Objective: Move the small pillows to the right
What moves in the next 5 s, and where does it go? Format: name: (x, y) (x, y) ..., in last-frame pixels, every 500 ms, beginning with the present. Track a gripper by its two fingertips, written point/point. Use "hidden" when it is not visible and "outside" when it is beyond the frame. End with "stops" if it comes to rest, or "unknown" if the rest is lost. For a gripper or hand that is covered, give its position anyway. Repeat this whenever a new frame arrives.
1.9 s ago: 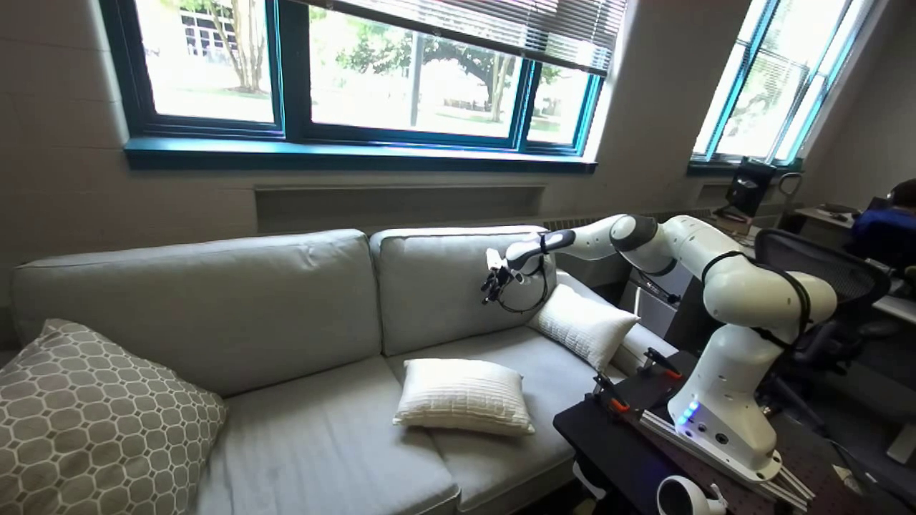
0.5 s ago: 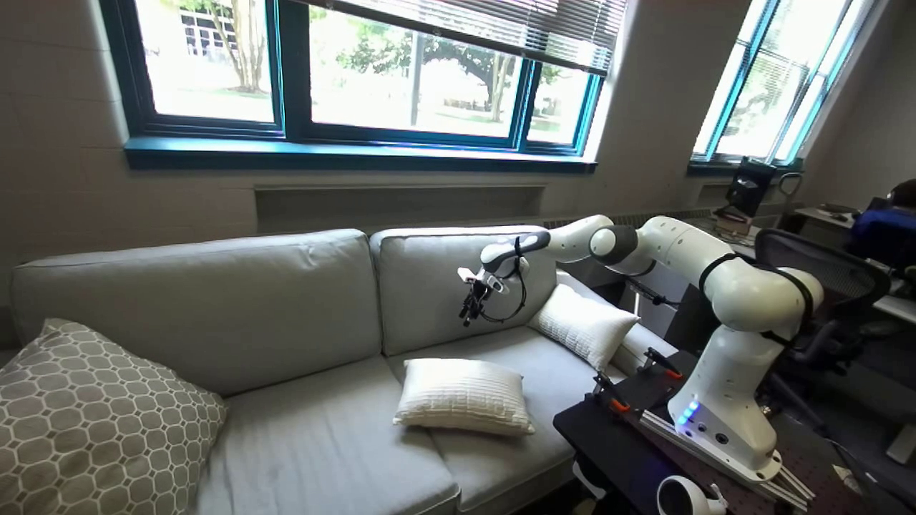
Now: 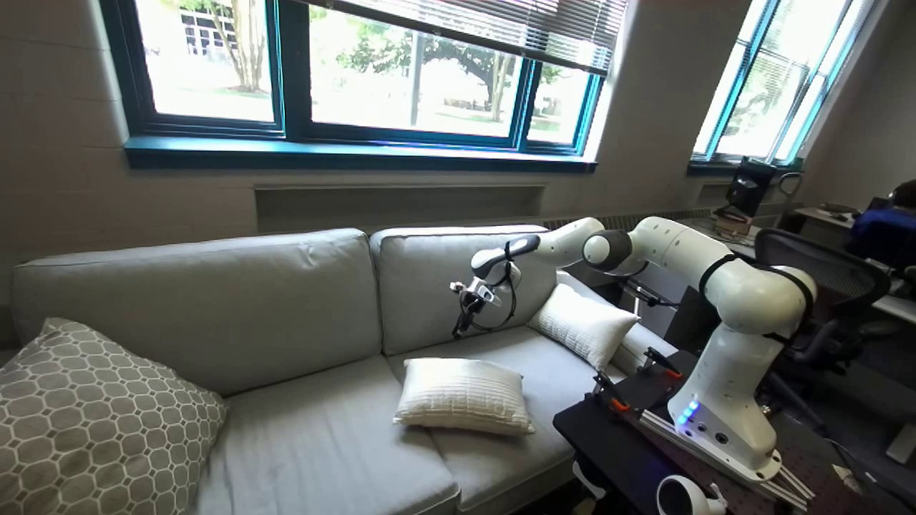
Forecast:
gripper: (456, 339)/(454, 335) (460, 353)/(462, 349) (477, 354)/(482, 349) (471, 357)/(472, 353) (475, 361)/(475, 358) (476, 360)/(478, 353) (468, 361)/(468, 354) (467, 362)/(467, 354) (474, 384)/(468, 377) (479, 386)/(474, 383) (475, 383)/(475, 382)

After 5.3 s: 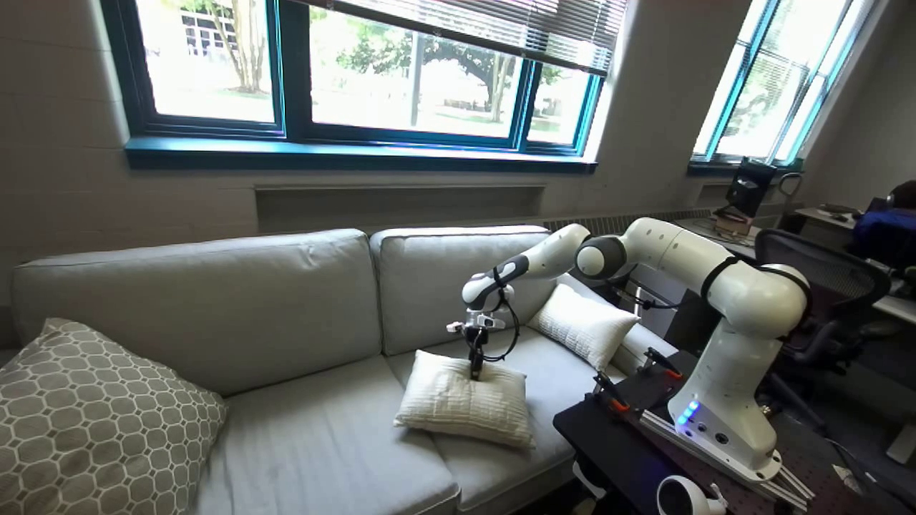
small white textured pillow: (465, 401) (462, 388) (459, 378) (482, 369) (508, 354) (534, 340) (559, 331) (576, 325) (566, 335) stops
gripper: (474, 380)/(474, 380) (469, 367)/(470, 367) (470, 354)/(470, 354) (479, 346)/(479, 346) (505, 340)/(505, 340) (534, 323)/(535, 322) (573, 316)/(573, 315) (580, 312)/(580, 312) (565, 324)/(565, 324) (556, 327)/(556, 327) (564, 320)/(564, 320)

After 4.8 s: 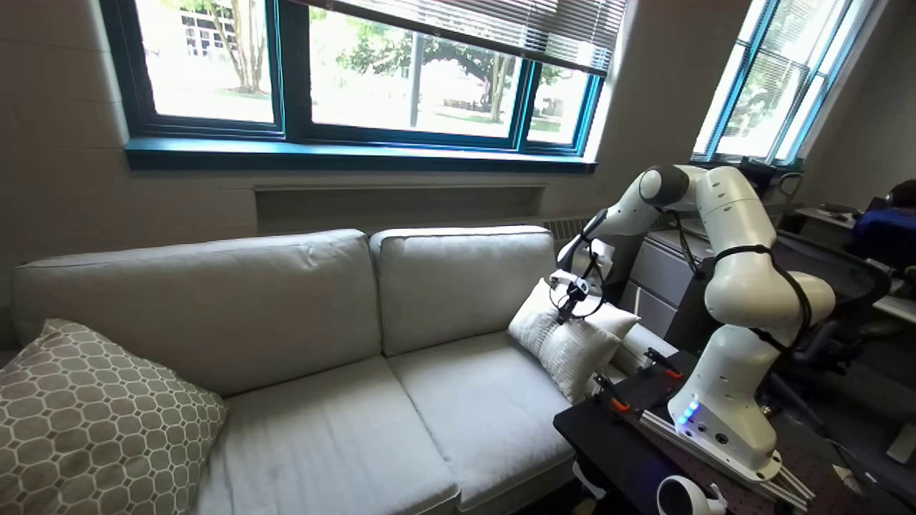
gripper: (560, 322)/(560, 322) (568, 317)/(569, 317) (568, 312)/(568, 312) (562, 324)/(562, 323) (562, 325)/(562, 325) (566, 325)/(570, 323) (571, 326)/(580, 321) (571, 324)/(581, 319) (579, 307)/(589, 301) (592, 305)/(602, 298) (576, 315)/(583, 302)

